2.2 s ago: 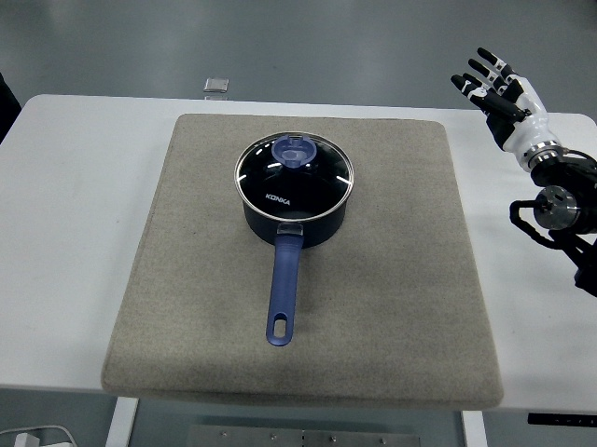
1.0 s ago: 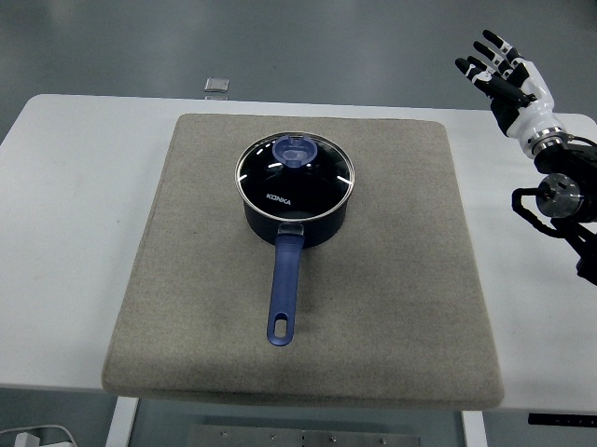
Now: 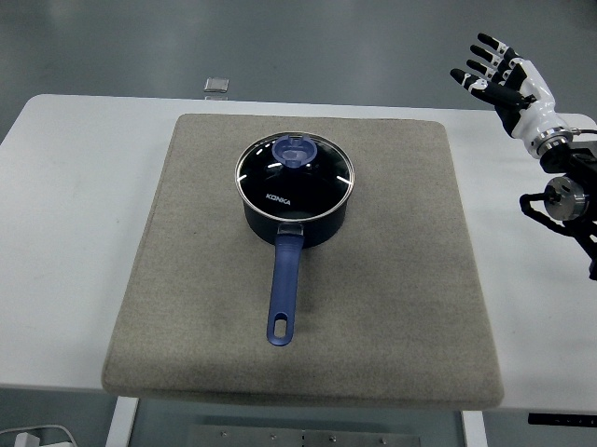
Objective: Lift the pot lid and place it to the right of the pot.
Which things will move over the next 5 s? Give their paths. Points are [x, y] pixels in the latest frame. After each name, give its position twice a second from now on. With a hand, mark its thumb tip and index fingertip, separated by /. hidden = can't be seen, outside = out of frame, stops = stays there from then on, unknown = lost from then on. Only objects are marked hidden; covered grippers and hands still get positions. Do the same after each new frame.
right robot hand: [452, 72]/[467, 62] [456, 56]/[475, 49] [442, 34]/[458, 2] [403, 41]/[401, 0] [358, 100]/[328, 31] [335, 139]/[276, 71] [332, 153]/[266, 97] [338, 163]/[264, 118] [338, 168]/[268, 124] [338, 173]/[273, 127] [337, 174]/[274, 127]

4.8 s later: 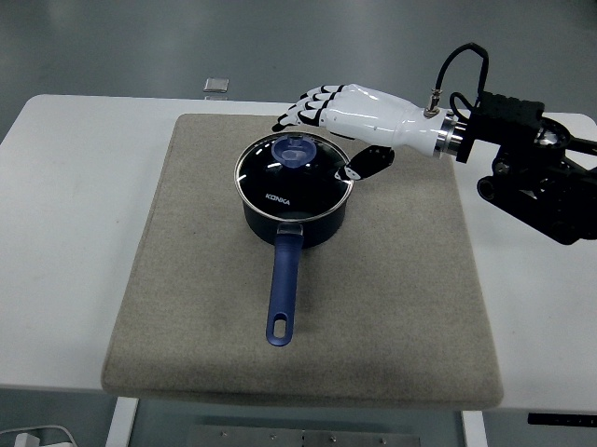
glass lid with blue knob: [294, 175] [294, 175] [294, 175] [294, 175] [294, 175] [294, 175] [294, 175] [294, 175] [295, 176] [306, 182] [309, 182]
dark saucepan with blue handle: [293, 205] [293, 205] [293, 205] [293, 205] [293, 205] [293, 205] [293, 205] [293, 205] [294, 206] [303, 212] [305, 211]
right robot hand: [337, 176]/[273, 129] [337, 171]/[276, 124] [330, 177]/[271, 132] [331, 173]/[273, 125] [332, 173]/[273, 127] [326, 174]/[265, 131] [324, 176]/[267, 134] [315, 178]/[259, 142] [313, 180]/[270, 153] [302, 181]/[278, 171] [297, 177]/[271, 168]

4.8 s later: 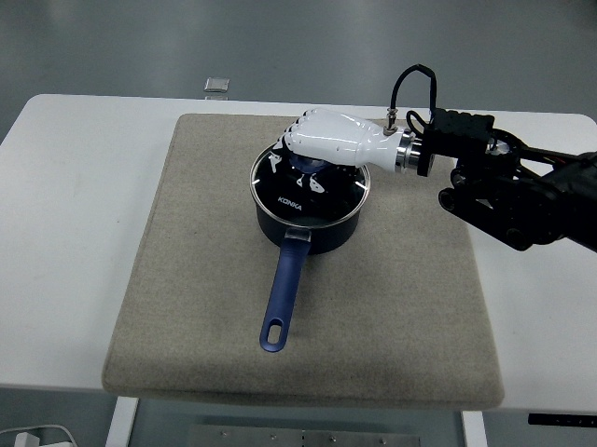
right robot hand: [299, 180]/[274, 170] [293, 173]/[267, 164] [299, 186]/[237, 146] [306, 178]/[238, 134] [320, 177]/[251, 136] [326, 177]/[257, 137] [326, 177]/[261, 143] [334, 174]/[272, 146] [341, 172]/[274, 142] [338, 172]/[273, 145] [334, 175]/[273, 152]

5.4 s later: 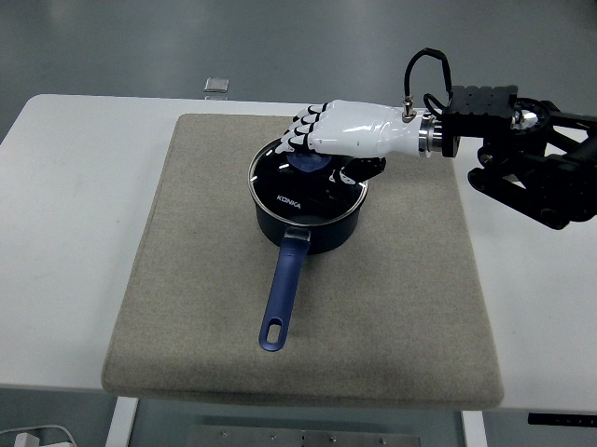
glass lid with blue knob: [308, 179] [309, 180] [310, 178] [316, 174] [324, 174] [324, 175] [324, 175] [324, 175] [324, 175] [326, 174] [330, 174]
dark saucepan with blue handle: [305, 211] [306, 212] [306, 212] [309, 208] [314, 204] stops
right robot hand: [331, 178]/[273, 157] [331, 179]/[280, 164] [330, 178]/[285, 166] [327, 172]/[290, 162] [323, 172]/[289, 162] [325, 175]/[277, 157] [337, 177]/[277, 153] [347, 178]/[287, 155] [353, 171]/[292, 149] [357, 169]/[299, 149] [356, 168]/[302, 154]

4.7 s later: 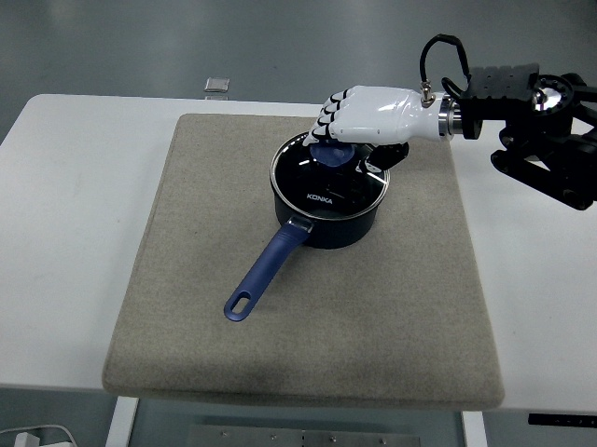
glass lid with blue knob: [329, 174] [330, 174] [330, 174] [328, 171] [327, 164] [335, 143] [367, 111] [411, 86] [440, 97] [450, 115] [449, 134]
right robot hand: [357, 169]/[302, 151] [355, 168]/[301, 155] [354, 167]/[303, 157] [352, 165]/[303, 154] [350, 158]/[303, 146] [352, 139]/[311, 125] [380, 108]/[345, 92] [423, 83]/[389, 65] [450, 94]/[417, 76] [460, 113]/[428, 95] [458, 133]/[427, 116]

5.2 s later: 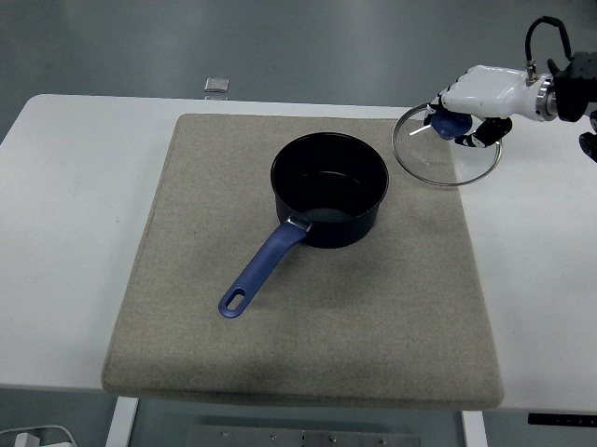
glass lid with blue knob: [447, 142] [442, 152] [438, 165] [433, 172] [428, 176] [427, 178] [423, 180] stops
right robot hand: [456, 141]/[425, 124] [451, 151]/[422, 133] [446, 163]/[417, 147] [442, 170]/[413, 153] [435, 175]/[407, 157] [433, 176]/[405, 159] [430, 178]/[401, 159] [436, 186]/[391, 148] [438, 184]/[392, 144] [442, 168]/[395, 128] [443, 136]/[395, 93]

